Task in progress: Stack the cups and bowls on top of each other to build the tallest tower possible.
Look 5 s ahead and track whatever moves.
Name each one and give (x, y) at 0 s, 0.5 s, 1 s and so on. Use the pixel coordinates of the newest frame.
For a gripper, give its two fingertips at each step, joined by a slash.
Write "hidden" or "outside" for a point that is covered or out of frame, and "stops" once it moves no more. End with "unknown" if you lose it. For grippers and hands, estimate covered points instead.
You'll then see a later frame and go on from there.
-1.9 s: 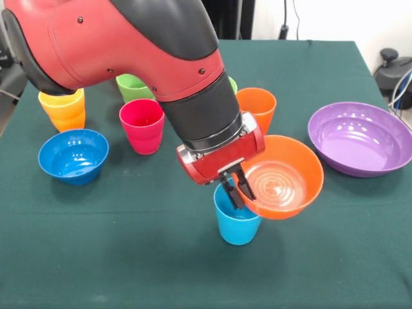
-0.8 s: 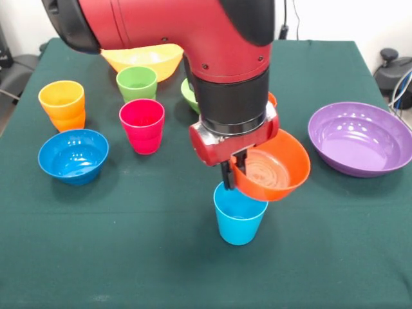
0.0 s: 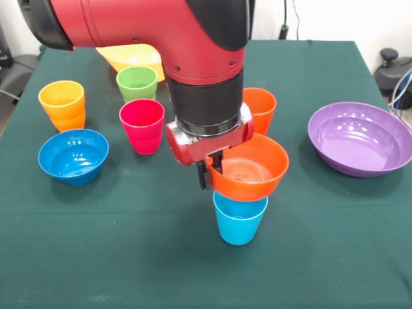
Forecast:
orange bowl: (248, 166) (239, 165) (247, 165) (253, 164) (254, 164) (239, 180) (228, 188) stops
gripper: (216, 184)/(216, 184) (208, 183)/(208, 183) (212, 182)/(212, 182) (223, 182)/(223, 182) (222, 182)/(222, 182) (207, 199)/(207, 199) (196, 209)/(196, 209) (195, 211)/(195, 211) (195, 211)/(195, 211) (194, 211)/(194, 211) (191, 207)/(191, 207)

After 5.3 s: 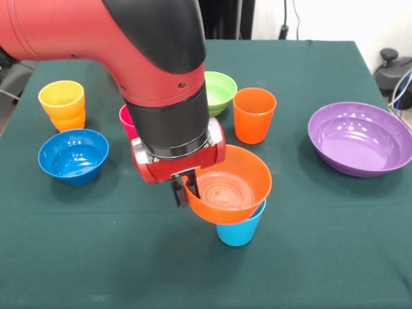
orange bowl: (227, 184) (232, 178) (233, 175) (234, 173) (241, 173) (250, 174) (252, 175) (249, 175) (247, 175) stops
gripper: (192, 202)/(192, 202) (197, 194)/(197, 194) (197, 190)/(197, 190) (198, 188)/(198, 188) (207, 190)/(207, 190) (218, 191)/(218, 191) (218, 191)/(218, 191) (215, 191)/(215, 191) (214, 191)/(214, 191) stops

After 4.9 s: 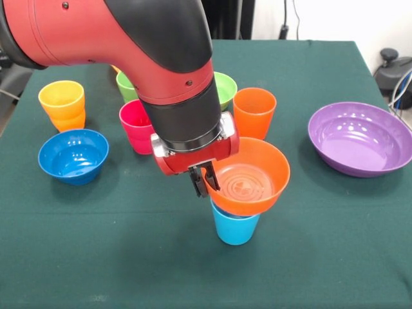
orange bowl: (245, 176) (242, 180) (240, 181) stops
gripper: (212, 193)/(212, 193) (208, 196)/(208, 196) (206, 198)/(206, 198) (214, 195)/(196, 200) (215, 193)/(187, 201) (212, 192)/(183, 200) (218, 183)/(189, 191) (227, 177)/(198, 185) (210, 177)/(181, 185) (187, 183)/(155, 191) (175, 184)/(142, 191)

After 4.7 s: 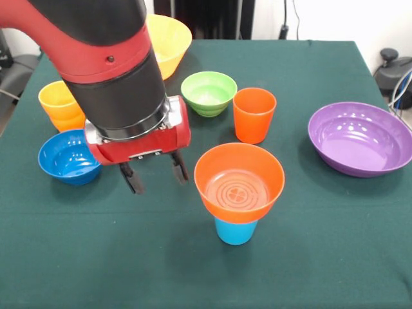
gripper: (181, 182)/(149, 190) (170, 187)/(137, 194) (152, 197)/(121, 203) (140, 198)/(112, 202) (151, 202)/(126, 206) (150, 209)/(126, 212) (149, 208)/(126, 211) (144, 203)/(121, 206) (141, 190)/(117, 193) (136, 150)/(108, 153) (121, 136)/(91, 139)

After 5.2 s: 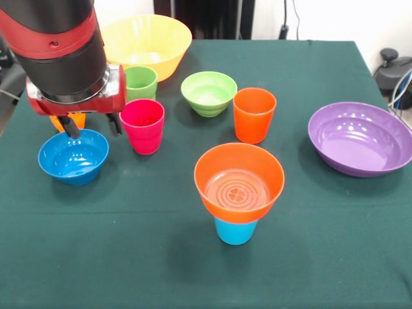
gripper: (115, 135)/(84, 136) (101, 136)/(71, 136) (101, 137)/(70, 137) (117, 133)/(86, 133) (113, 118)/(79, 117) (101, 103)/(65, 101) (105, 90)/(69, 88) (116, 101)/(83, 99) (131, 111)/(99, 110) (149, 119)/(119, 119) (165, 121)/(135, 121)

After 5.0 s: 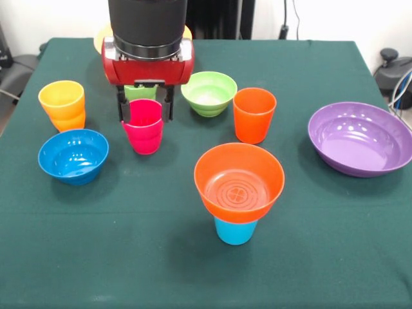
gripper: (165, 120)/(135, 121) (168, 118)/(138, 119) (168, 112)/(138, 113) (172, 106)/(142, 106) (173, 104)/(142, 104) (178, 107)/(148, 107) (181, 107)/(151, 107) (180, 101)/(151, 102) (159, 104)/(131, 104) (146, 111)/(119, 110) (155, 113)/(129, 113)

